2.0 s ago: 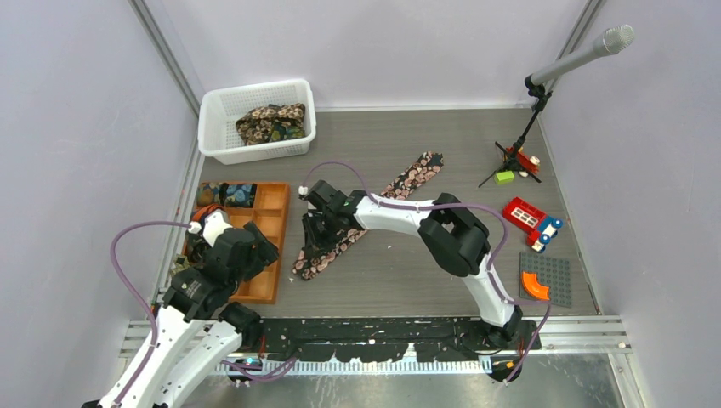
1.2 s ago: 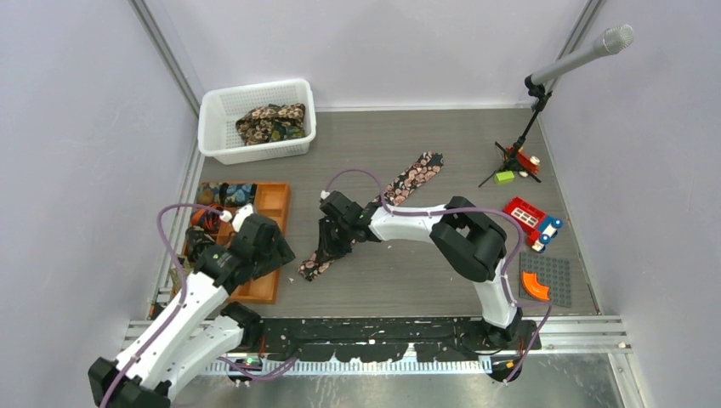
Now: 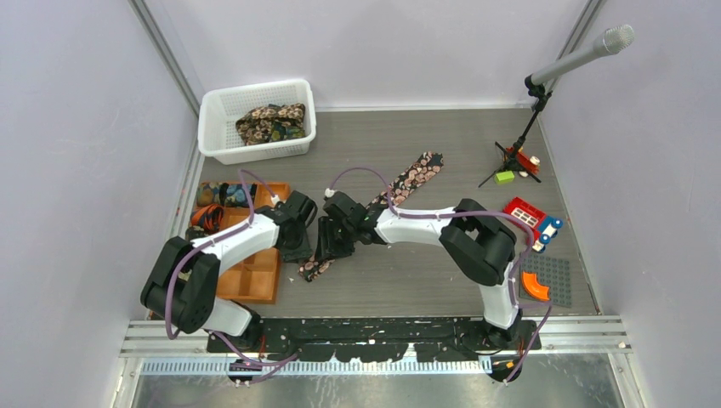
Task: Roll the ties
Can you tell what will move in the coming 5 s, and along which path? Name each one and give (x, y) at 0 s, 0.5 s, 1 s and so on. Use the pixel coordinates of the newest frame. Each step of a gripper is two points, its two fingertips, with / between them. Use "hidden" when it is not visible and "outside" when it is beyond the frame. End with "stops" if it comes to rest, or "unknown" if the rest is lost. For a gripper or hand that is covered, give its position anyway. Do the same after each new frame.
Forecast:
robot's left gripper: (298, 260)/(305, 259) (299, 260)/(306, 259) (300, 260)/(306, 259) (304, 262)/(310, 261) (307, 265)/(313, 263) (299, 262)/(308, 261) (284, 251)/(302, 246) (282, 271)/(302, 263) (290, 281)/(309, 272) (295, 283)/(311, 272) (295, 278)/(310, 264)
robot's right gripper: (316, 258)/(327, 258) (318, 259)/(331, 257) (329, 288)/(332, 286) (323, 279)/(324, 278) (318, 276)/(319, 276) (326, 281)/(329, 279) (327, 268)/(332, 265) stops

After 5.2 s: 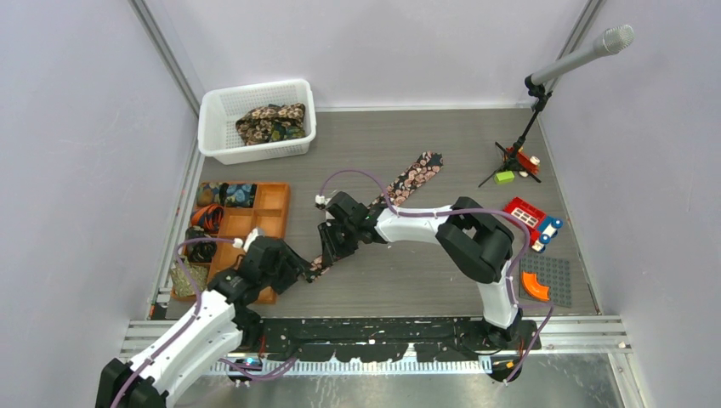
dark floral tie: (372, 215) (372, 215) (373, 217) (370, 220) (365, 222) (363, 223) stops
robot's left gripper: (296, 278)/(309, 265) (304, 274)/(311, 266) (308, 271)/(309, 270) (300, 272)/(301, 270) (296, 274)/(298, 273) (296, 271)/(298, 270) (297, 270)/(299, 269) (302, 269)/(304, 268) (307, 264)/(308, 263) (308, 261)/(314, 257) (303, 259)/(320, 246)
robot's right gripper: (324, 263)/(330, 261) (324, 263)/(329, 261) (320, 261)/(328, 258) (312, 251)/(317, 249) (308, 271)/(311, 270) (305, 272)/(309, 271) (301, 275)/(305, 273) (305, 275)/(308, 274) (316, 267)/(319, 266) (332, 261)/(336, 260) (333, 262)/(338, 261)

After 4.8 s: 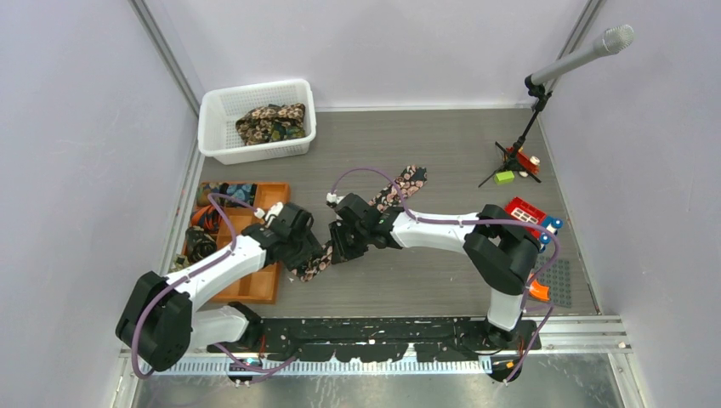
robot's left gripper: (304, 260)/(319, 249) (302, 256)/(321, 242) (289, 253)/(312, 235) (267, 267)/(290, 249) (269, 280)/(289, 266) (279, 280)/(297, 268) (287, 278)/(301, 266) (293, 276)/(305, 265) (297, 273)/(306, 264) (300, 267)/(303, 265) (297, 267)/(301, 264)
robot's right gripper: (333, 262)/(337, 260) (327, 259)/(335, 257) (317, 253)/(327, 250) (309, 253)/(319, 250) (312, 255)/(318, 253) (314, 257)/(319, 256) (318, 259)/(323, 257) (319, 259)/(324, 257) (319, 259)/(324, 257) (319, 259)/(324, 257) (319, 256)/(328, 253)

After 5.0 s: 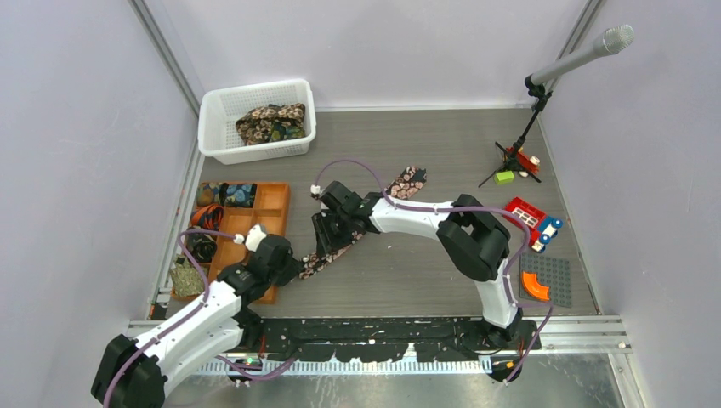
robot's left gripper: (297, 268)/(300, 265) (293, 271)/(296, 268) (291, 272)/(294, 269) (290, 269)/(293, 266) (291, 265)/(295, 262) (293, 265)/(297, 262) (300, 261)/(304, 258) (304, 257)/(308, 255) (303, 256)/(315, 248) (298, 253)/(318, 240) (282, 240)/(294, 234)
robot's right gripper: (319, 255)/(327, 252) (314, 253)/(318, 252) (312, 262)/(314, 261) (307, 264)/(309, 263) (305, 266)/(306, 266) (303, 270)/(304, 269) (307, 269)/(309, 269) (321, 260)/(322, 260) (334, 262)/(336, 262) (331, 266)/(332, 266) (323, 276)/(324, 276)

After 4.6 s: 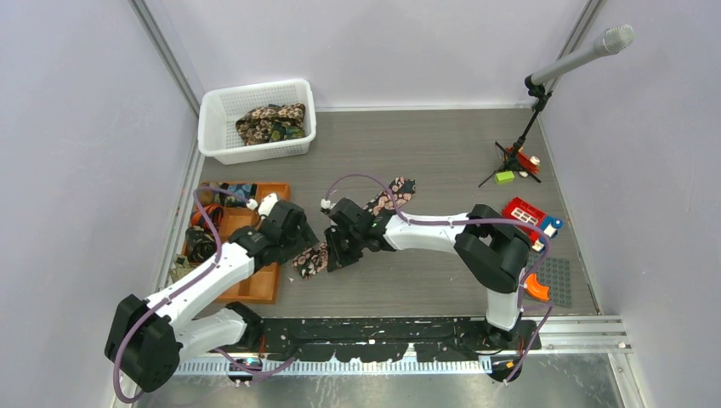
robot's left gripper: (294, 251)/(314, 239) (284, 241)/(293, 237) (291, 249)/(298, 247) (297, 255)/(302, 254) (299, 260)/(303, 259) (289, 246)/(300, 242) (267, 250)/(291, 240) (278, 269)/(293, 261) (283, 272)/(297, 264) (286, 274)/(300, 266) (288, 276)/(302, 268)
robot's right gripper: (329, 269)/(331, 269) (320, 279)/(322, 278) (317, 283)/(319, 283) (310, 280)/(311, 280) (310, 279)/(312, 278) (322, 280)/(326, 279) (315, 255)/(322, 252) stops

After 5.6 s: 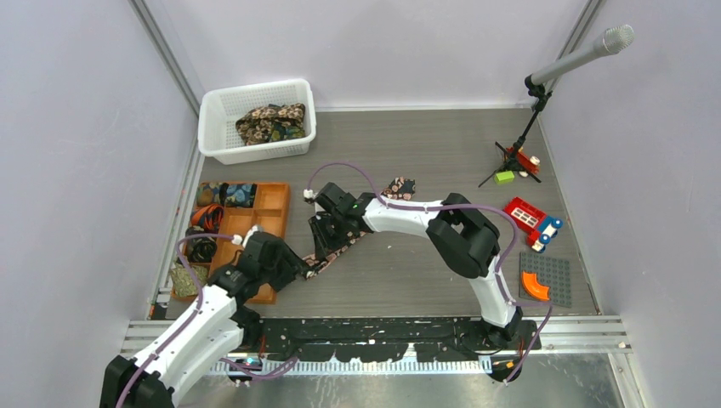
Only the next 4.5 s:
dark floral tie: (357, 228) (357, 228) (357, 228) (357, 228) (357, 228) (357, 228) (354, 232) (350, 237) stops
robot's left gripper: (294, 276)/(306, 264) (297, 274)/(307, 261) (299, 272)/(307, 262) (300, 272)/(309, 261) (297, 272)/(306, 261) (303, 267)/(305, 264) (298, 270)/(301, 267) (289, 278)/(292, 275) stops
robot's right gripper: (318, 258)/(323, 256) (317, 258)/(322, 256) (317, 258)/(322, 256) (318, 258)/(322, 256) (318, 258)/(323, 256) (318, 258)/(323, 256) (322, 258)/(330, 255) (312, 263)/(317, 261) (308, 272)/(312, 271) (306, 272)/(310, 271)

